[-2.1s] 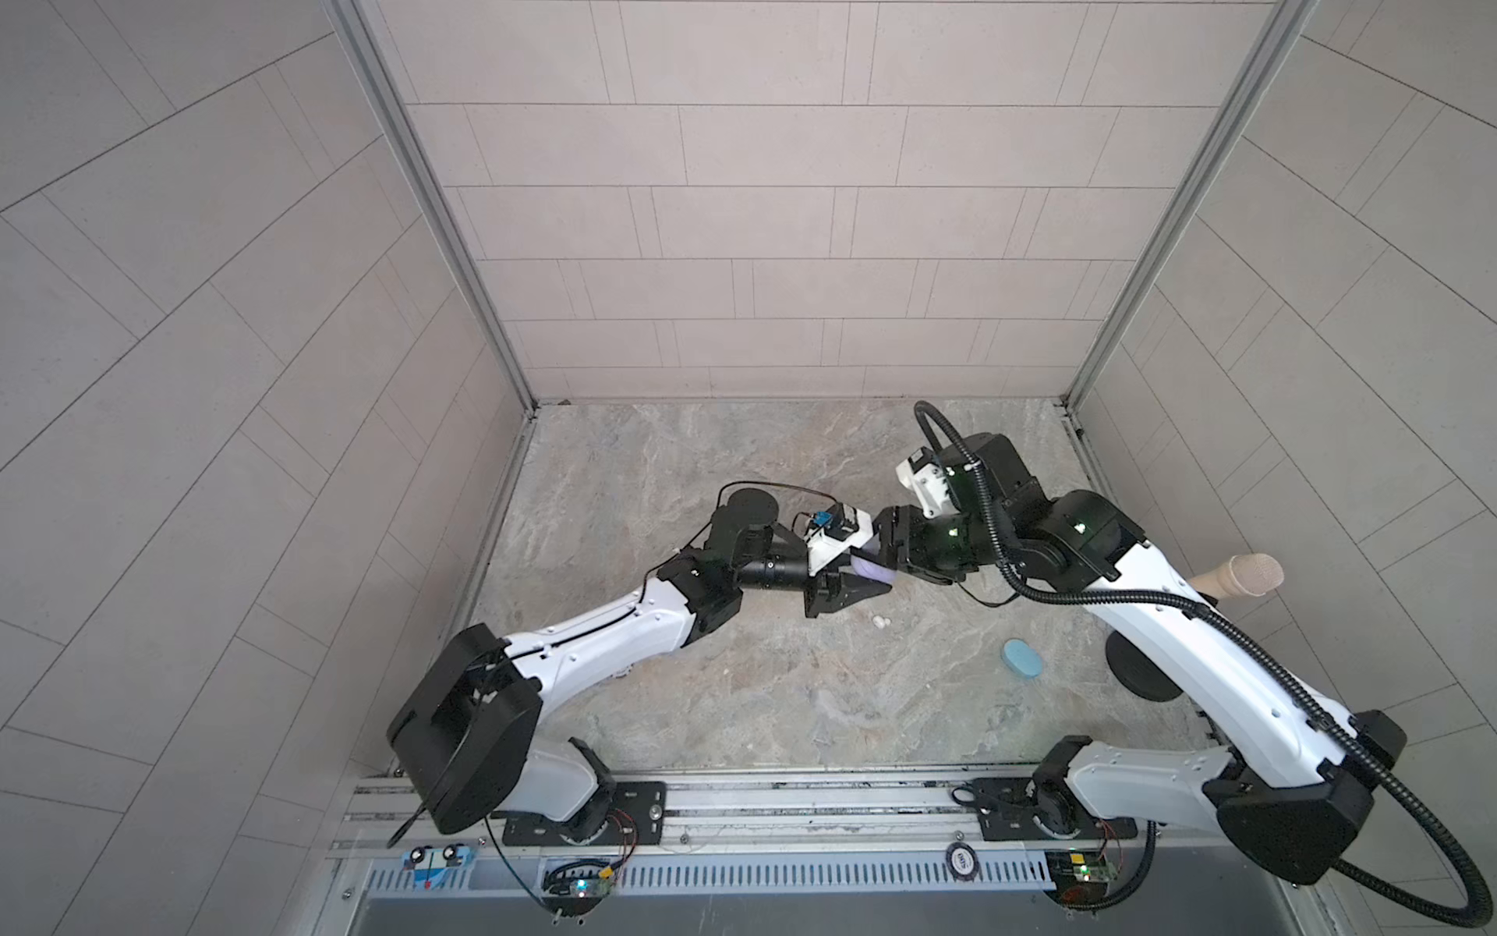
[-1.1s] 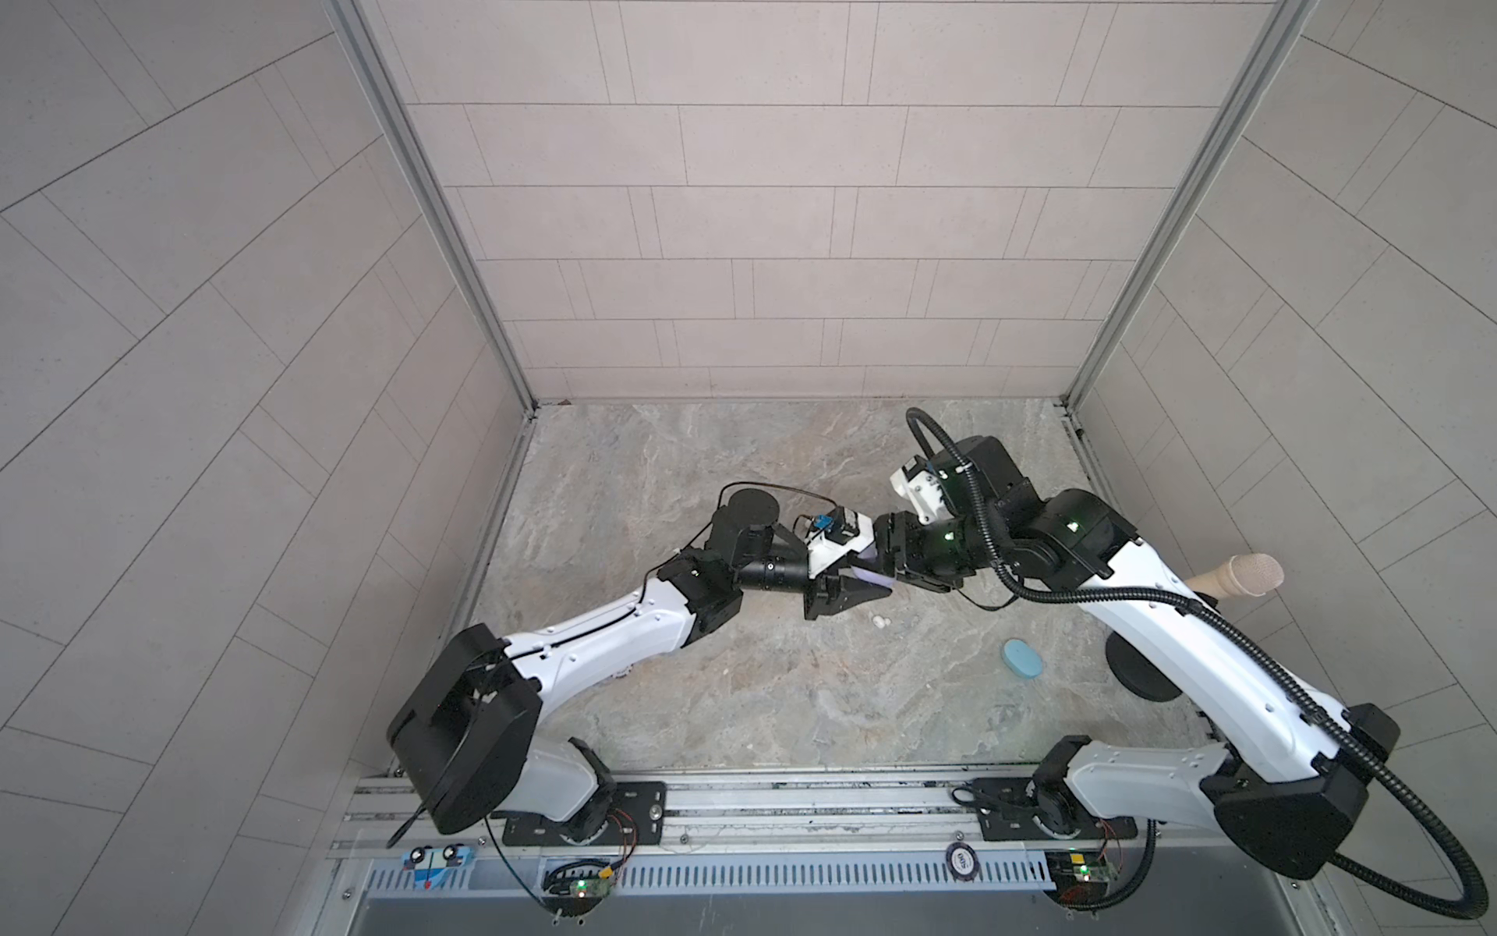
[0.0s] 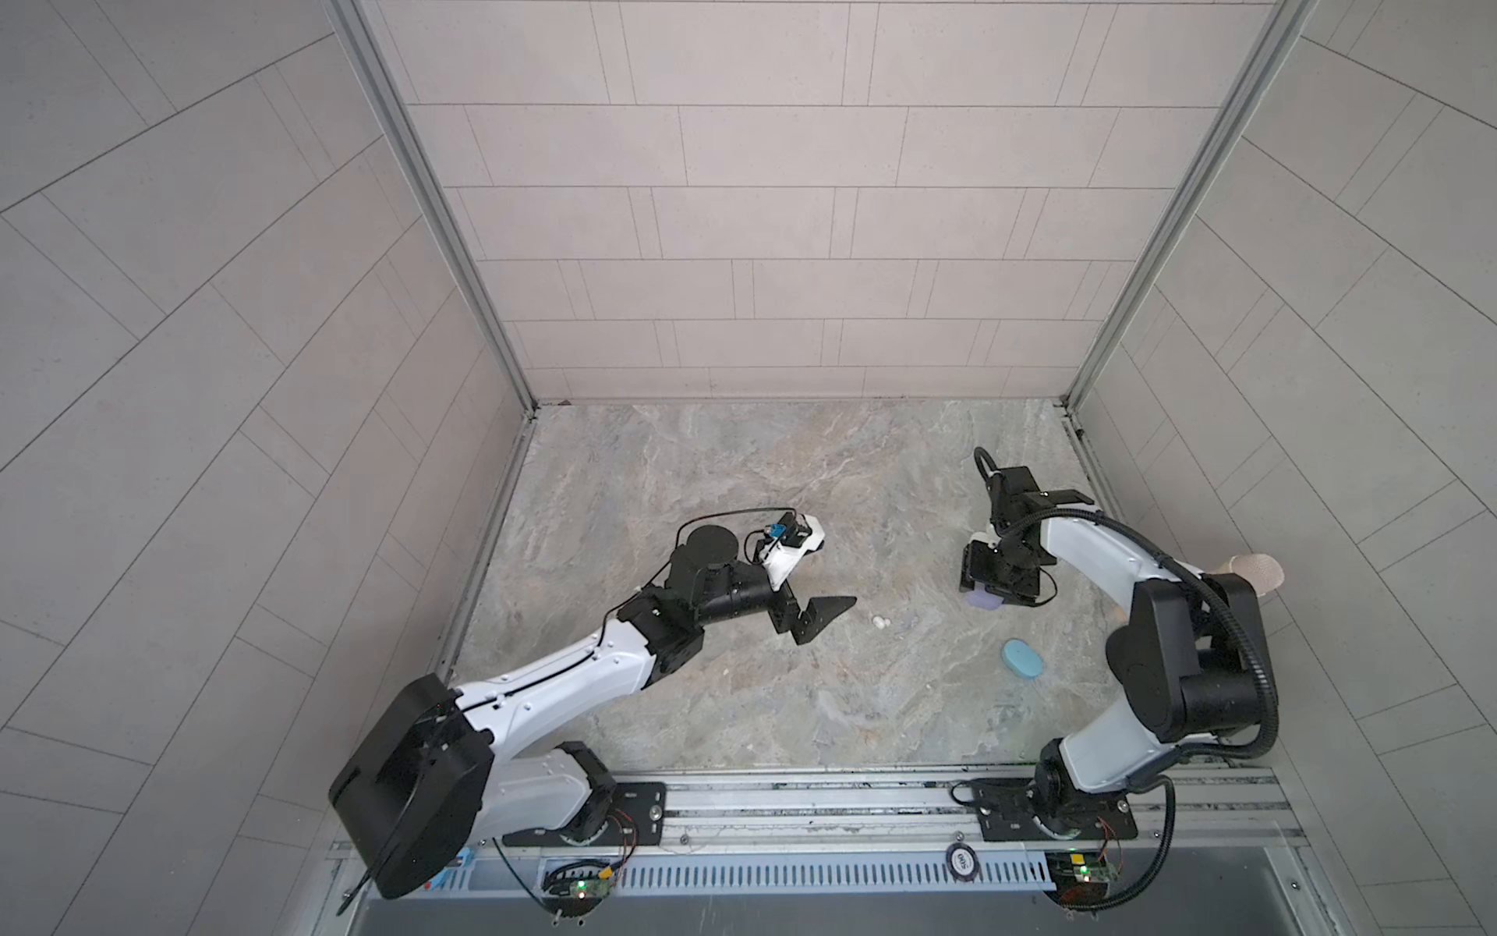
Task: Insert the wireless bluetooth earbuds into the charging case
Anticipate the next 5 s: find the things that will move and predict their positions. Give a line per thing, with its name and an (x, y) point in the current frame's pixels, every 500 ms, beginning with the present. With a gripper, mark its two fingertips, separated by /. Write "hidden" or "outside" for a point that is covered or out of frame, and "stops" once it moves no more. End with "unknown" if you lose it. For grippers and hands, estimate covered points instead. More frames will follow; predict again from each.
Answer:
white earbud case: (978, 548) (978, 548) (977, 548) (976, 548) (954, 549) stops
right gripper: (964, 590)/(996, 599) (961, 601)/(1020, 615) (953, 572)/(1010, 586) (944, 543)/(1000, 557) (921, 535)/(977, 545) (916, 532)/(973, 547) (919, 531)/(975, 563) (921, 536)/(967, 566) stops

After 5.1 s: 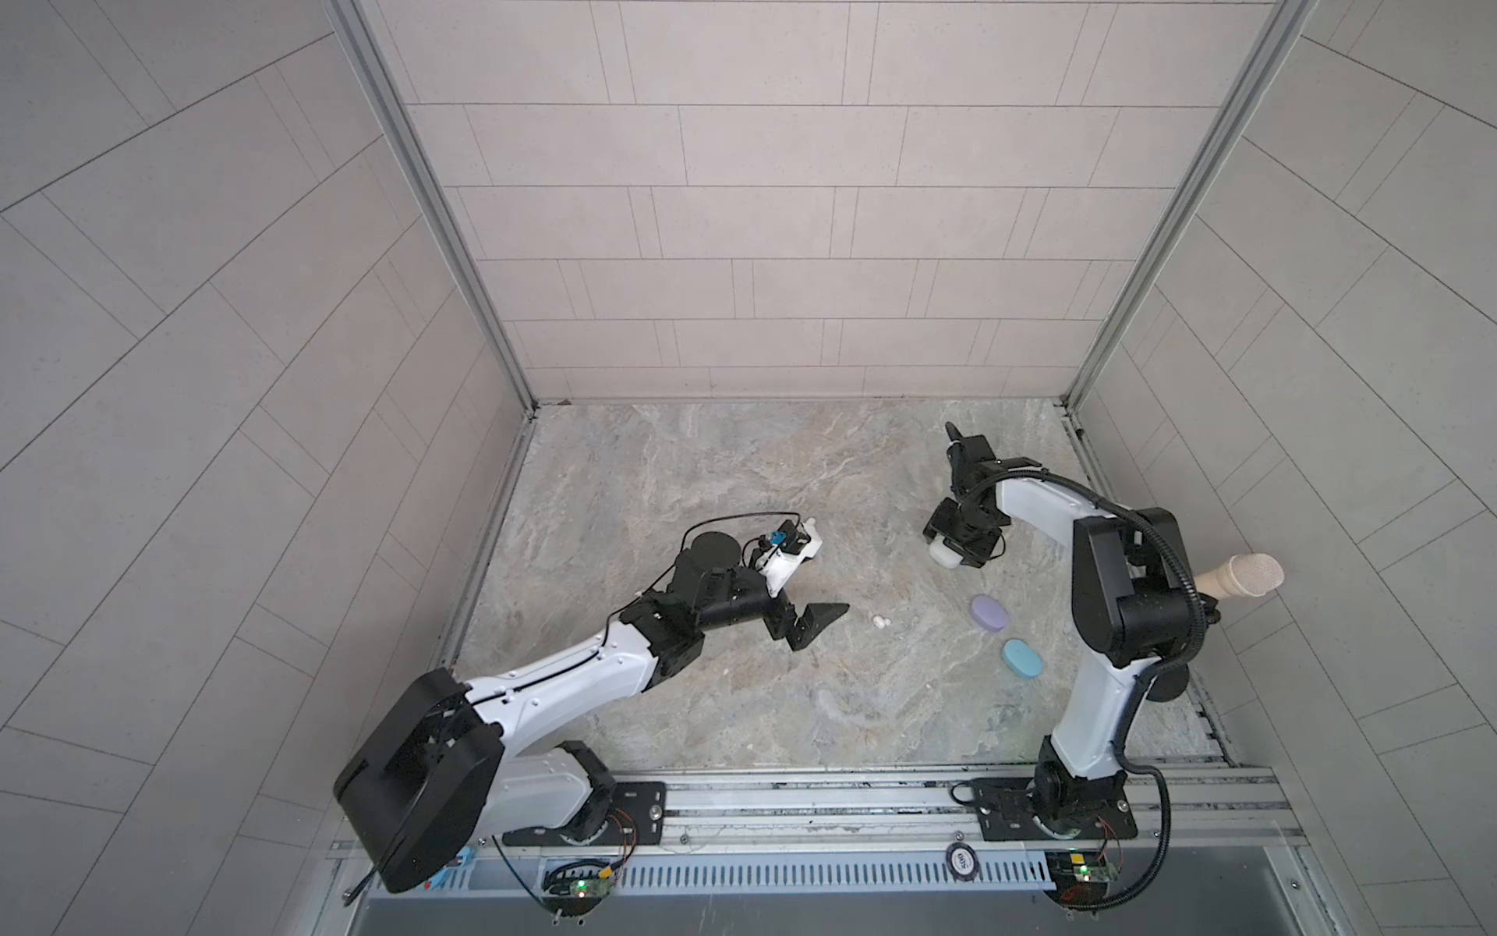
white earbud case: (945, 550) (940, 550) (918, 567) (898, 581) (889, 583) (888, 583) (885, 583) (884, 581) (878, 583) (868, 587) (860, 597)
left gripper: (851, 606)/(816, 548) (854, 604)/(819, 548) (875, 614)/(851, 554) (893, 621)/(879, 560) (899, 615)/(887, 562) (901, 611)/(890, 565) (903, 602)/(891, 573) (902, 599)/(891, 576) (896, 604)/(887, 579) (887, 613)/(879, 585) (879, 623)/(872, 593)
right gripper: (929, 538)/(961, 562) (924, 538)/(957, 557) (899, 556)/(927, 571) (877, 572)/(901, 583) (868, 576)/(891, 585) (867, 575)/(890, 585) (865, 573)/(889, 585) (865, 571)/(892, 585) (873, 586)/(900, 600) (887, 620)/(912, 627) (869, 612)/(890, 622)

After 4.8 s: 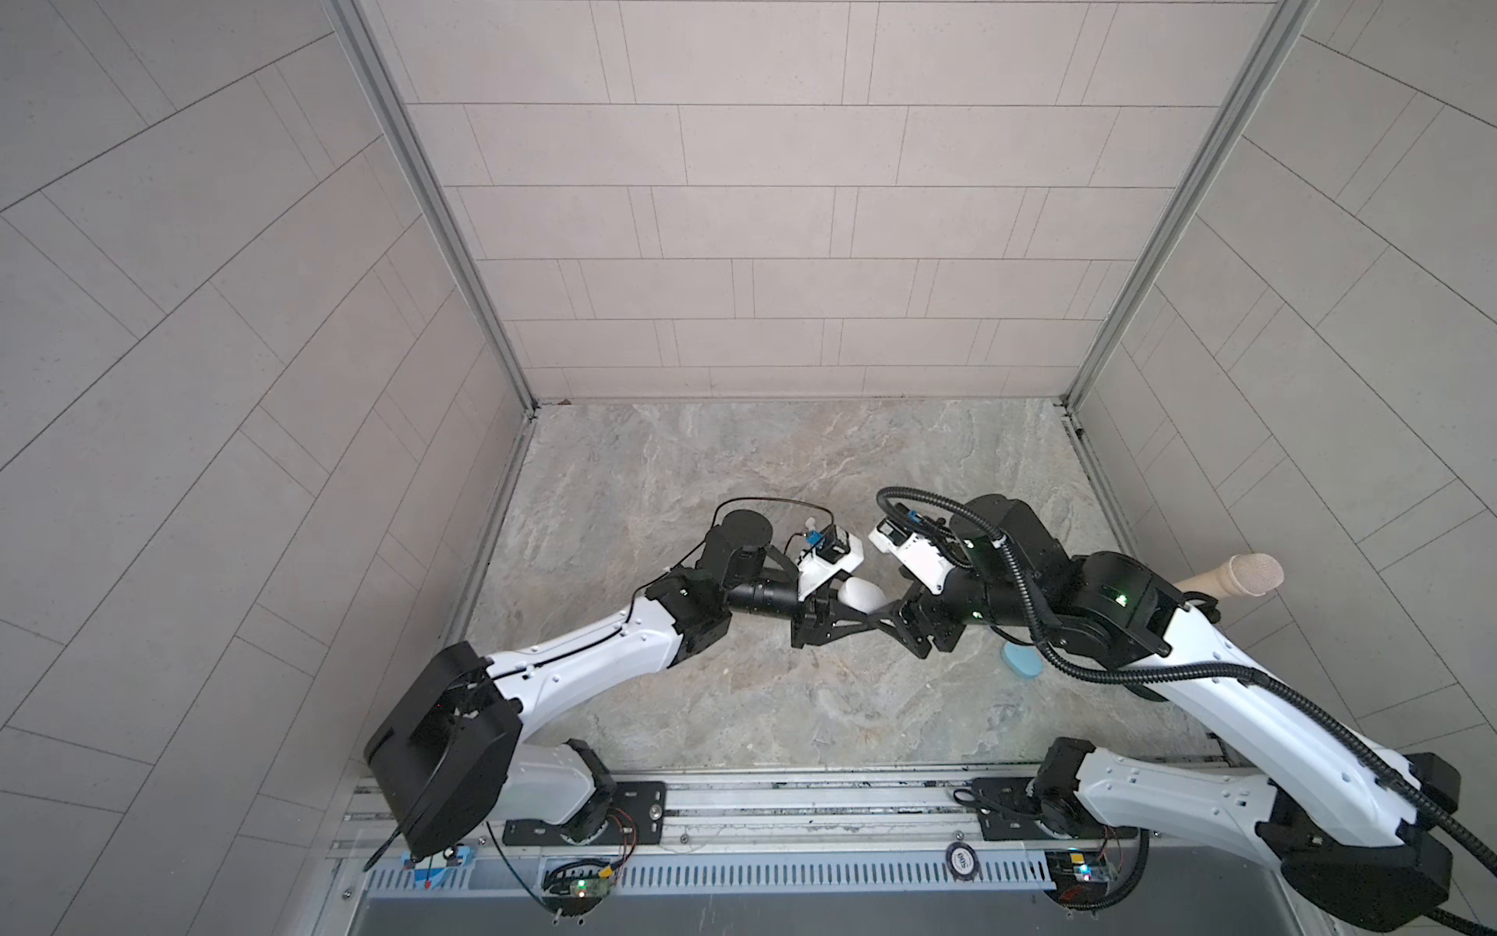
white earbud case: (861, 597) (859, 597) (857, 597) (856, 599) (844, 593) (813, 575) (797, 561) stops
white earbud: hidden hidden (882, 622) (882, 622) (882, 622) hidden hidden (880, 622) (870, 622) (851, 618) hidden
left gripper: (879, 622)/(872, 592) (878, 624)/(871, 594) (877, 623)/(870, 594) (877, 631)/(870, 600) (861, 628)/(856, 599) (836, 605)/(827, 580) (822, 586)/(808, 565) stops
right gripper: (870, 613)/(891, 622) (867, 611)/(888, 621) (867, 593)/(889, 606) (870, 580)/(891, 596) (868, 574)/(891, 592) (868, 607)/(895, 617) (857, 625)/(896, 632) (851, 617)/(894, 631) (839, 613)/(882, 628) (817, 609)/(863, 624) (817, 615)/(862, 625)

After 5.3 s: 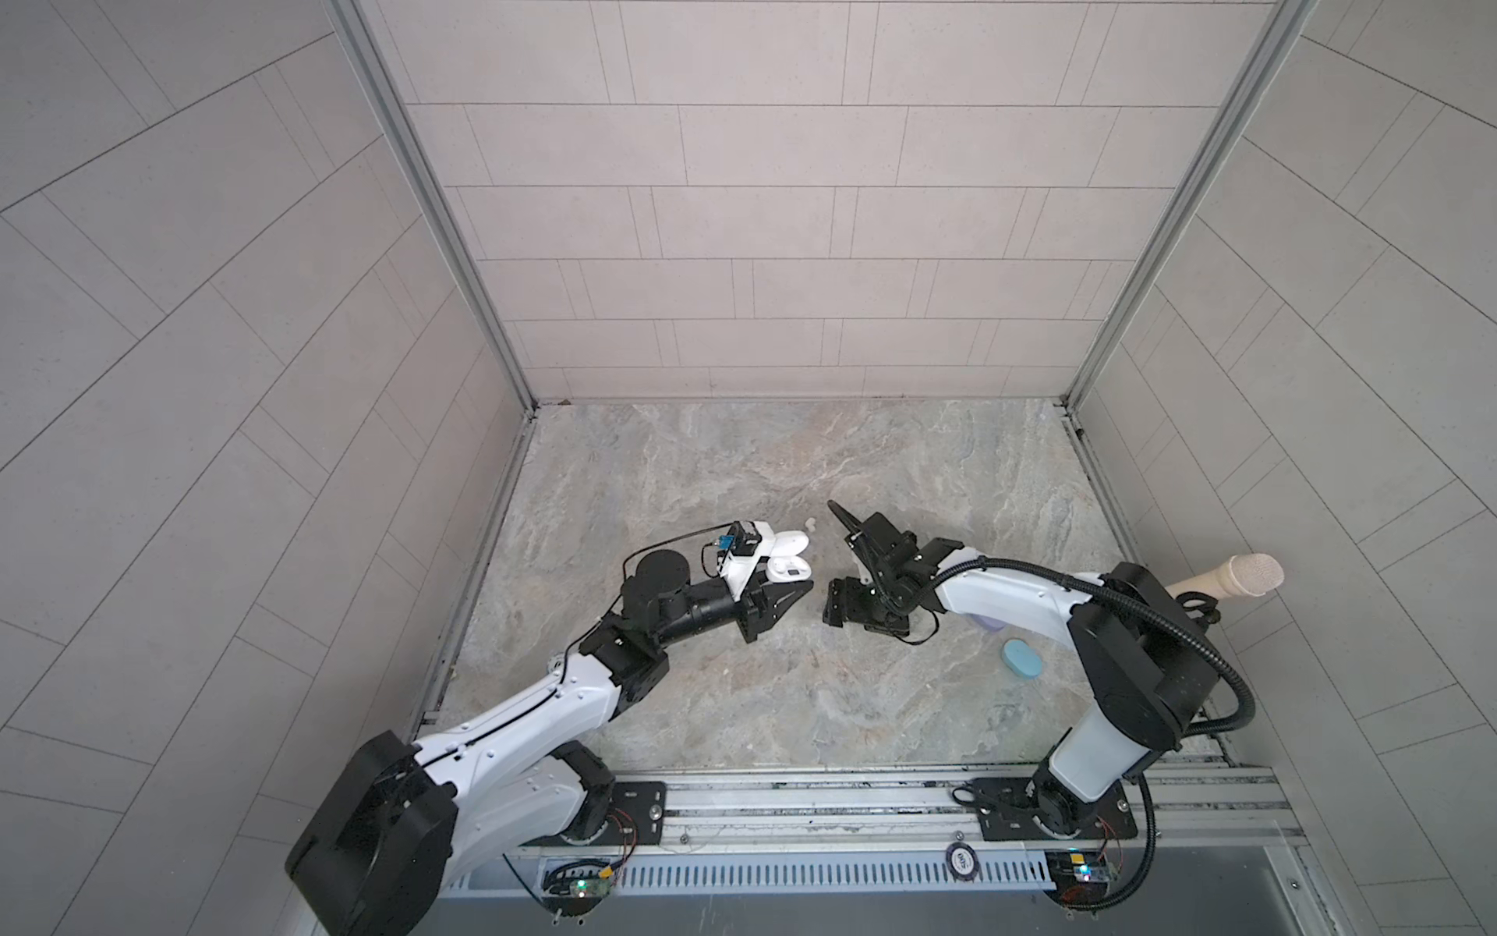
white earbud case: (788, 557) (787, 557) (786, 557) (785, 558) (782, 559) (781, 560) (779, 562) (779, 562) (786, 559) (801, 554) (828, 550)
left gripper: (814, 583)/(800, 562) (813, 582)/(799, 562) (812, 581)/(798, 562) (810, 582)/(796, 562) (808, 584)/(794, 563) (807, 585)/(793, 564) (807, 587)/(792, 566) (805, 587)/(791, 566) (813, 586)/(799, 565) (826, 582)/(813, 560) (852, 580)/(842, 556)
right gripper: (826, 620)/(868, 627) (820, 611)/(862, 620) (814, 603)/(856, 613) (814, 598)/(854, 609) (819, 597)/(854, 605) (821, 598)/(853, 605) (822, 604)/(850, 608) (829, 607)/(847, 610) (847, 593)/(859, 596) (866, 561)/(873, 566) (881, 554)/(885, 559)

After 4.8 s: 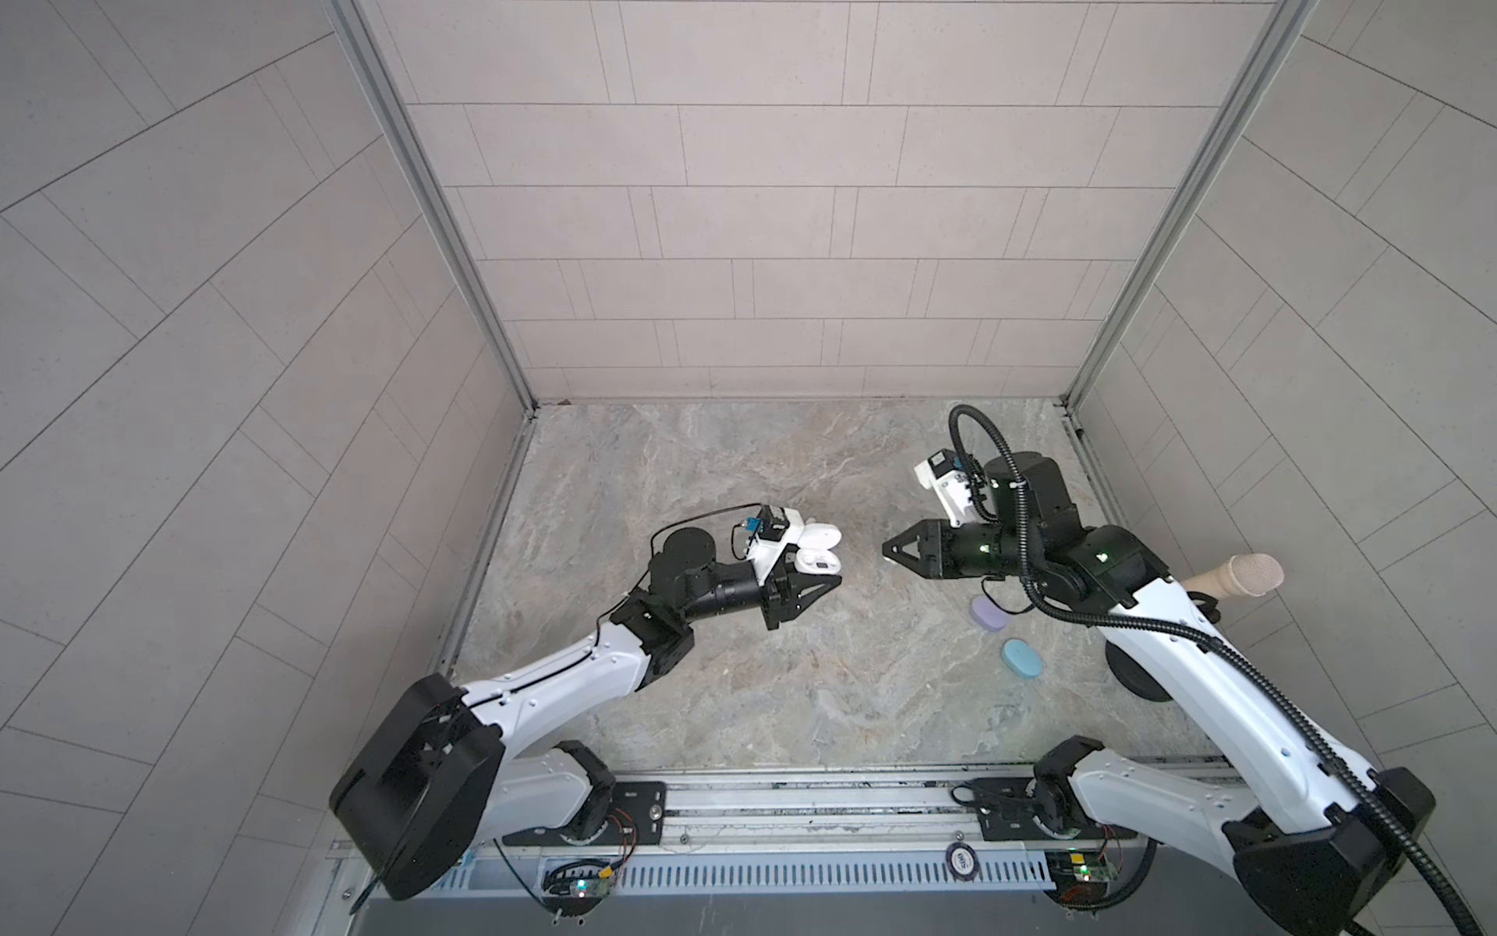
white earbud case: (819, 550) (847, 552) (866, 558) (867, 561) (865, 559) (865, 557) (865, 555) (865, 555) (860, 560) (839, 559) (807, 555)
white earbud: hidden hidden (881, 563) (876, 563) (872, 566) (870, 569) (866, 568) (868, 567) (868, 573) (848, 573) (816, 569)
left gripper: (842, 578)/(833, 555) (869, 585)/(861, 559) (885, 593)/(880, 567) (888, 596)/(881, 569) (887, 594)/(879, 568) (887, 592)/(879, 566) (887, 592)/(879, 566) (886, 590)/(879, 564) (881, 595)/(874, 569) (862, 593)/(853, 569) (832, 588)/(821, 564)
right gripper: (882, 548)/(887, 552) (879, 561)/(884, 566) (878, 559)/(883, 563) (874, 558)/(878, 563) (872, 562)/(875, 566) (870, 564)/(872, 569) (865, 564)/(868, 568) (866, 560)/(871, 567) (877, 569)/(885, 575) (871, 570)/(883, 577) (854, 565)/(870, 576)

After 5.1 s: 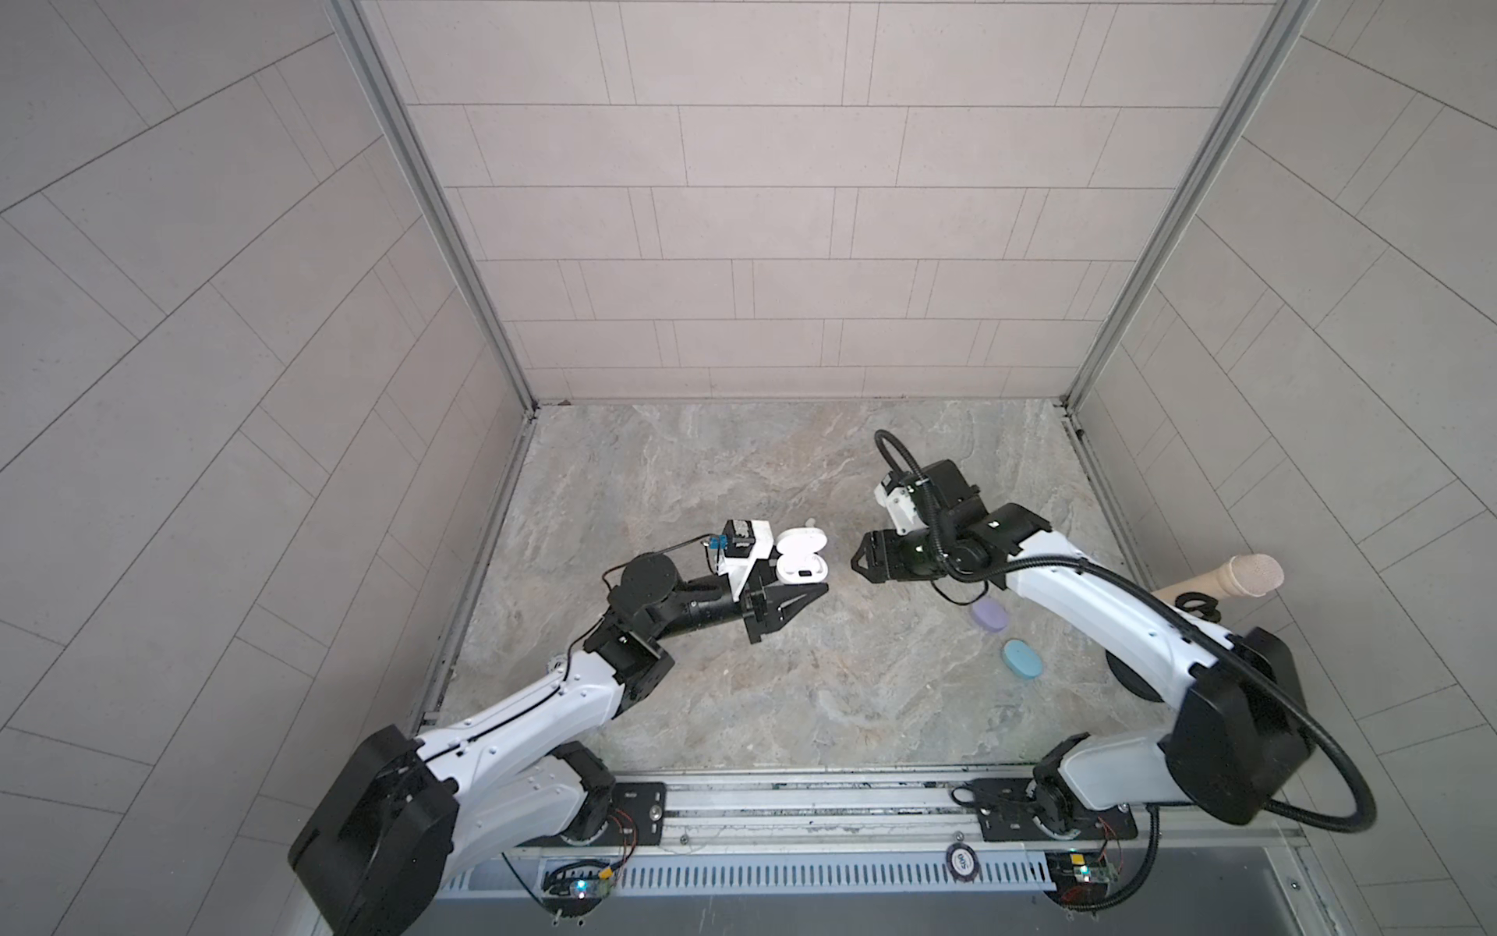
white earbud case: (802, 555) (798, 556) (798, 557) (798, 557) (798, 558) (798, 559) (798, 561) (799, 563) (807, 558) (821, 548) (833, 543)
white earbud: (812, 569) (807, 570) (807, 571) (807, 571) (807, 572) (807, 573) (807, 575) (810, 577) (817, 572) (831, 563) (842, 557)
white earbud: (812, 524) (812, 524) (812, 524) (812, 524) hidden hidden hidden hidden hidden hidden (905, 534)
left gripper: (828, 587)/(816, 564) (826, 586)/(814, 565) (826, 587)/(814, 566) (826, 587)/(814, 566) (825, 588)/(814, 567) (825, 590)/(814, 569) (824, 591)/(814, 570) (826, 593)/(815, 572) (832, 589)/(822, 567) (845, 579)/(835, 556) (856, 573)/(847, 550)
right gripper: (851, 564)/(868, 576) (821, 534)/(840, 540) (804, 519)/(827, 524) (791, 520)/(818, 525) (788, 523)/(814, 528) (793, 526)/(813, 530) (798, 530)/(812, 533) (818, 527)/(829, 531) (855, 527)/(863, 532) (889, 527)/(895, 533) (903, 522)/(907, 529)

